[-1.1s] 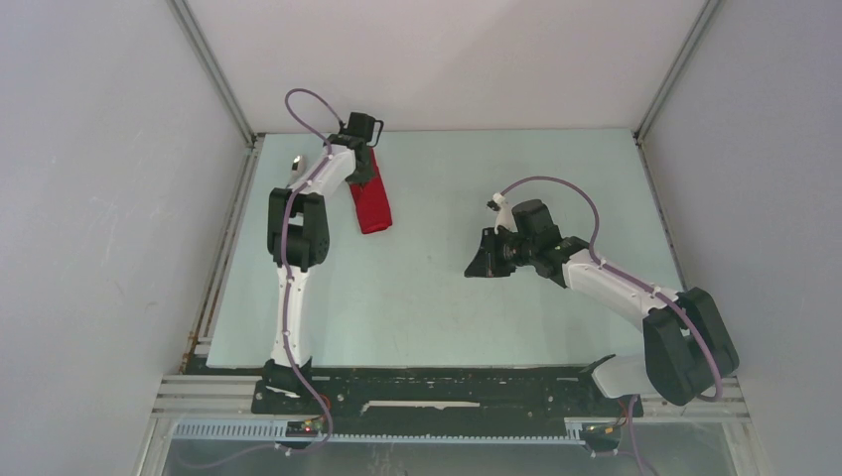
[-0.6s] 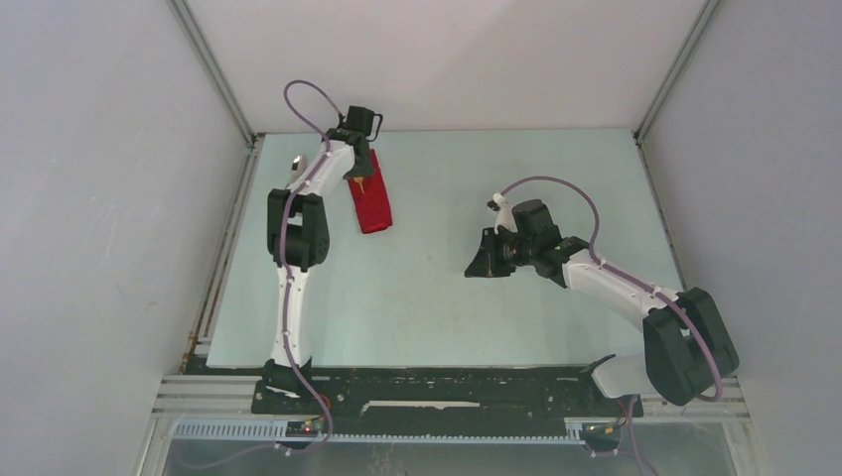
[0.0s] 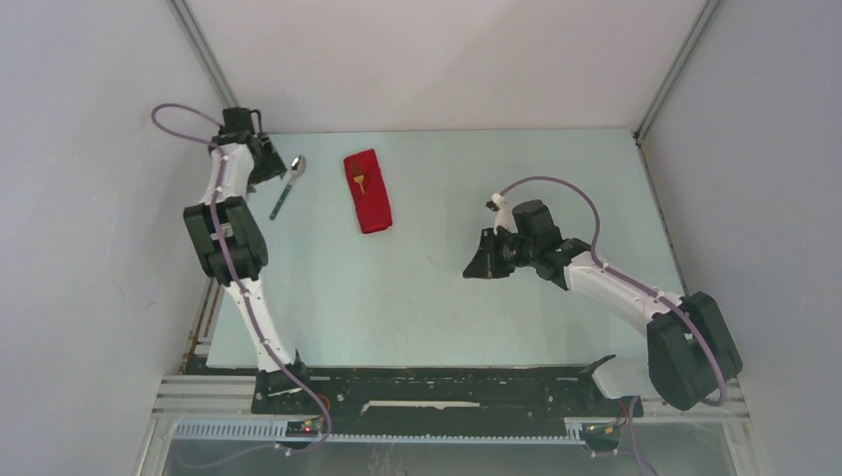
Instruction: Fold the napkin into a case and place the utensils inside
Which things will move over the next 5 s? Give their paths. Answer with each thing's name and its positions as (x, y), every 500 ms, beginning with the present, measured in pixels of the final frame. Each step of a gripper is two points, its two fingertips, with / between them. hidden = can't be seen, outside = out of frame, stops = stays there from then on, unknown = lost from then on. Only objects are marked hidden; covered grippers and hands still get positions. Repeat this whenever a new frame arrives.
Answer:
silver spoon with teal handle: (288, 185) (288, 185) (300, 200) (341, 217) (379, 233) (380, 235) (385, 237) (387, 239) (387, 238) (384, 232) (370, 196)
robot's left gripper: (258, 189)/(282, 177) (274, 210)/(293, 200) (299, 215)/(299, 215) (374, 250)/(374, 250) (397, 256)/(397, 256) (393, 259)/(397, 250) (381, 233)/(386, 223) (388, 234)/(389, 231) (386, 235)/(389, 229) (386, 232)/(387, 229) (376, 196)/(376, 196)
robot's right gripper: (465, 274)/(465, 274) (465, 274)/(465, 274) (464, 273)/(465, 273) (413, 277)/(426, 272) (399, 279)/(409, 276) (404, 279)/(404, 279) (408, 281)/(408, 281) (407, 283)/(407, 283) (408, 281)/(408, 281) (408, 281)/(408, 281) (416, 275)/(428, 271)

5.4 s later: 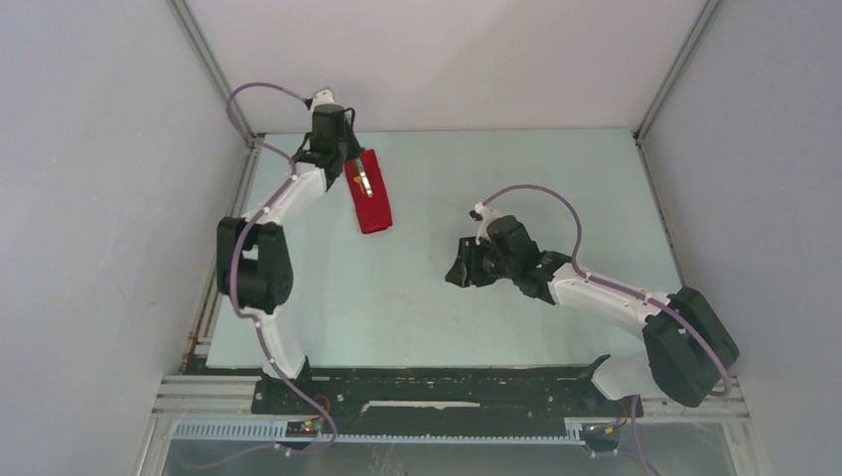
silver spoon with teal handle: (359, 167) (353, 149) (357, 153) (362, 156) (365, 166) (369, 174) (372, 179) stops
robot's left gripper: (353, 144)/(353, 144) (348, 128)/(348, 128) (354, 134)/(354, 134) (360, 141)/(360, 141) (366, 161)/(366, 161) (371, 170)/(371, 170) (373, 176)/(373, 176) (370, 178)/(376, 175) (347, 144)/(357, 140) (260, 146)/(288, 147) unknown
robot's right gripper: (449, 277)/(461, 275) (461, 284)/(472, 283) (465, 280)/(474, 279) (466, 280)/(474, 279) (466, 280)/(474, 279) (465, 280)/(473, 279) (464, 281)/(471, 280) (464, 280)/(472, 279) (489, 263)/(502, 262) (594, 232)/(632, 226) unknown

